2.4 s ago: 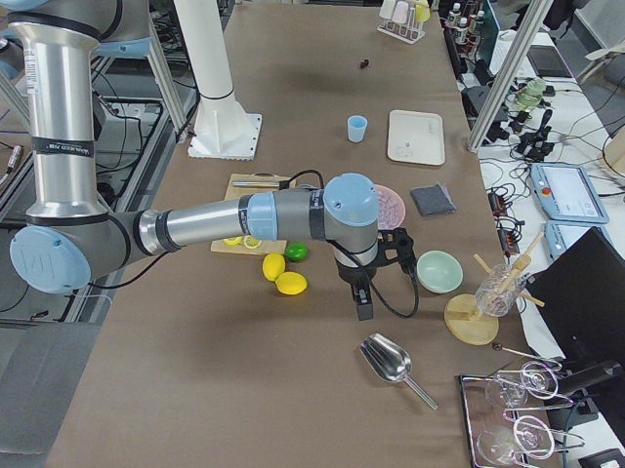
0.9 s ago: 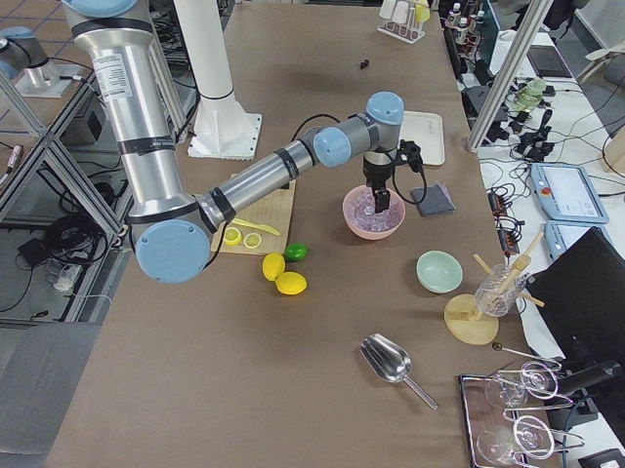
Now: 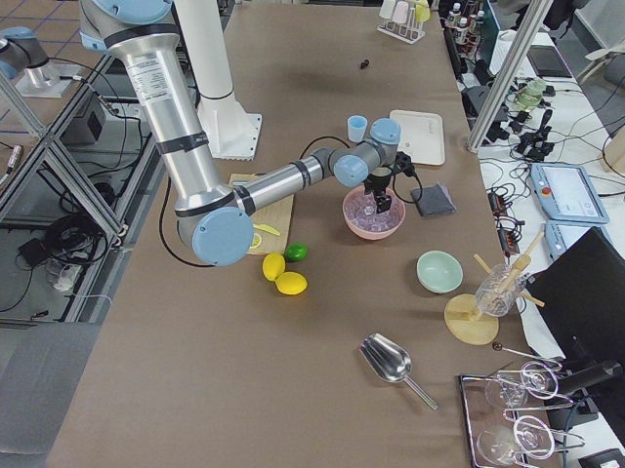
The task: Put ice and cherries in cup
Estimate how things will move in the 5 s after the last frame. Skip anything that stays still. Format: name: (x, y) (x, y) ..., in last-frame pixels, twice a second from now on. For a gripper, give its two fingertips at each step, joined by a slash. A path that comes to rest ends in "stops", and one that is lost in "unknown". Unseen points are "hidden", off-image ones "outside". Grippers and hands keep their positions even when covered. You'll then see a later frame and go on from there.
clear ice cube: (373, 213) (373, 213) (373, 213) (376, 203) (380, 186) (371, 152) (363, 129) (360, 122) (358, 115) hidden hidden
robot's right gripper: (367, 194)/(379, 212) (368, 200)/(376, 213) (365, 203)/(372, 215) (367, 211)/(370, 216) (378, 193)/(380, 198) (370, 146)/(371, 150) (358, 114)/(358, 117) (360, 109)/(360, 113) (358, 108)/(358, 115) (360, 125)/(362, 141) (366, 177)/(374, 193)

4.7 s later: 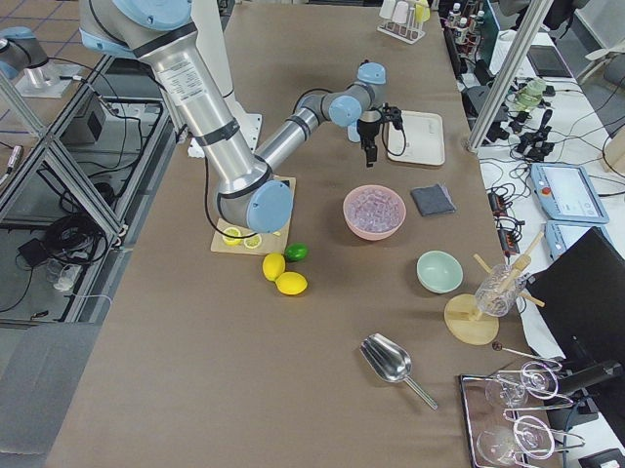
clear ice cube: (373, 220) (373, 220) (373, 220) (373, 216) (374, 208) (375, 200) (368, 169) (358, 129) (356, 120) hidden hidden
robot's right gripper: (364, 150)/(369, 166) (366, 194)/(375, 210) (365, 207)/(374, 220) (364, 215)/(373, 226) (365, 219)/(371, 226) (372, 210)/(375, 214) (366, 162)/(368, 166) (356, 119)/(356, 123) (356, 111)/(356, 115) (356, 109)/(355, 122) (362, 134)/(364, 149)

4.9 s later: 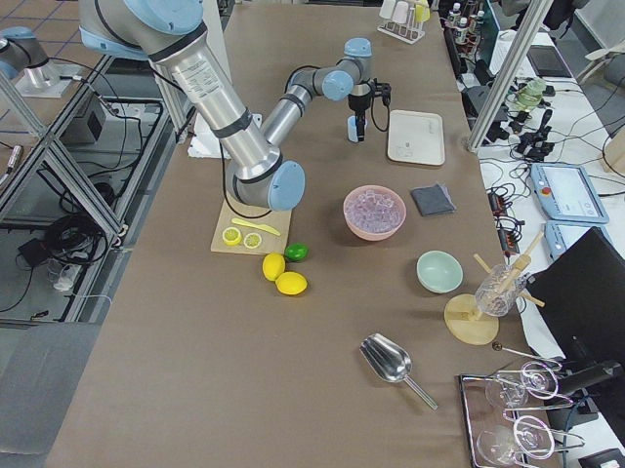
robot's right gripper: (360, 125)/(361, 140) (365, 165)/(369, 180) (372, 187)/(379, 202) (381, 195)/(396, 210) (382, 195)/(401, 209) (379, 199)/(394, 210) (383, 203)/(390, 207) (385, 201)/(391, 206) (384, 201)/(393, 207) (385, 202)/(391, 206) (389, 198)/(394, 202)

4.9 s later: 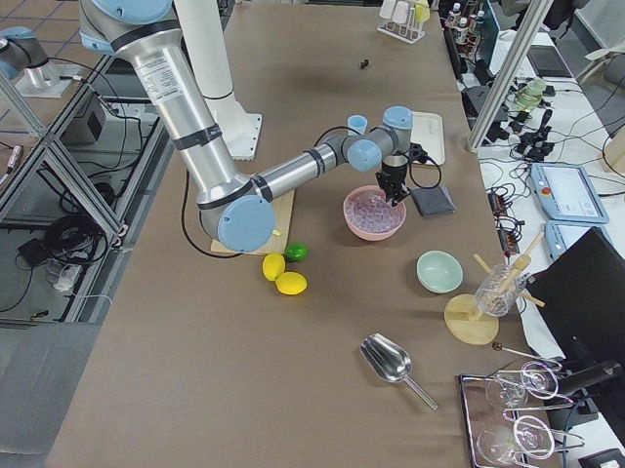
clear ice cube: (391, 205) (372, 166) (354, 128) (352, 118) (353, 114) hidden hidden hidden hidden hidden hidden
robot's left gripper: outside outside outside outside outside outside (374, 0)/(370, 7) (371, 15)/(368, 23) (374, 19)/(370, 27) (377, 23)/(375, 31) (376, 37)/(372, 46)
robot's right gripper: (388, 201)/(393, 205) (376, 170)/(379, 175) (352, 124)/(354, 128) (351, 106)/(352, 109) (353, 106)/(354, 111) (353, 101)/(355, 114) (365, 127)/(369, 144) (393, 177)/(399, 201) (378, 265)/(385, 299) (333, 306)/(335, 343) (332, 305)/(334, 342)

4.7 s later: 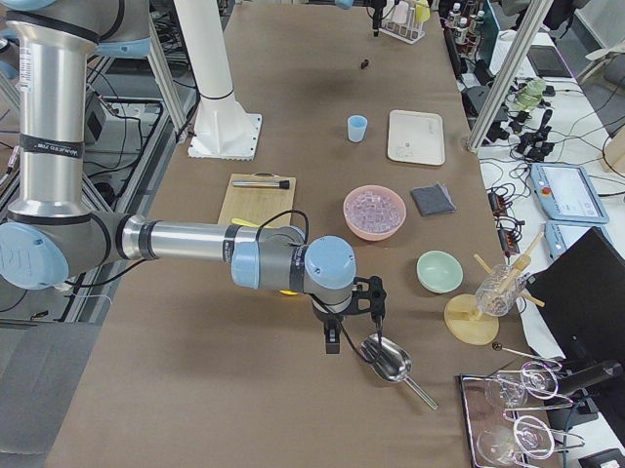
dark red cherries: (364, 64) (364, 64) (364, 64) (364, 64) (364, 65) (361, 66) (361, 68) (368, 73) (376, 78) (375, 90) (361, 111)
robot's left gripper: (377, 27)/(374, 36) (374, 44)/(369, 53) (371, 54)/(367, 63) (369, 58)/(366, 65) (366, 62)/(362, 69) (364, 63)/(361, 68) (363, 64)/(361, 67) (369, 62)/(368, 65) (389, 61)/(389, 64) (377, 87)/(379, 90) (363, 106)/(365, 109)

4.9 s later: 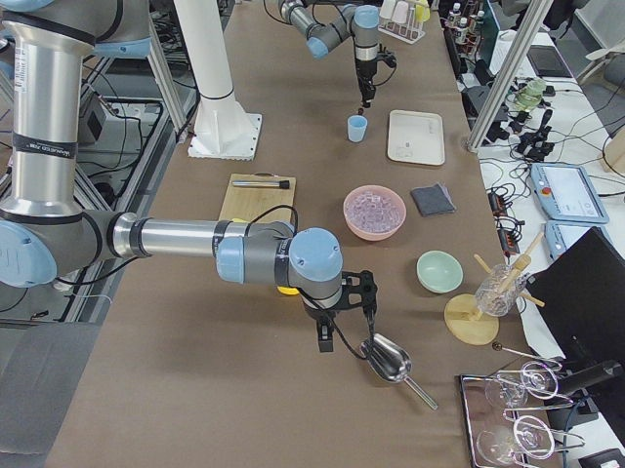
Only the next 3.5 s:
robot's left gripper: (365, 104)/(367, 107) (361, 106)/(365, 111) (359, 87)/(366, 97) (377, 40)/(381, 50) outside/(379, 5) outside outside outside

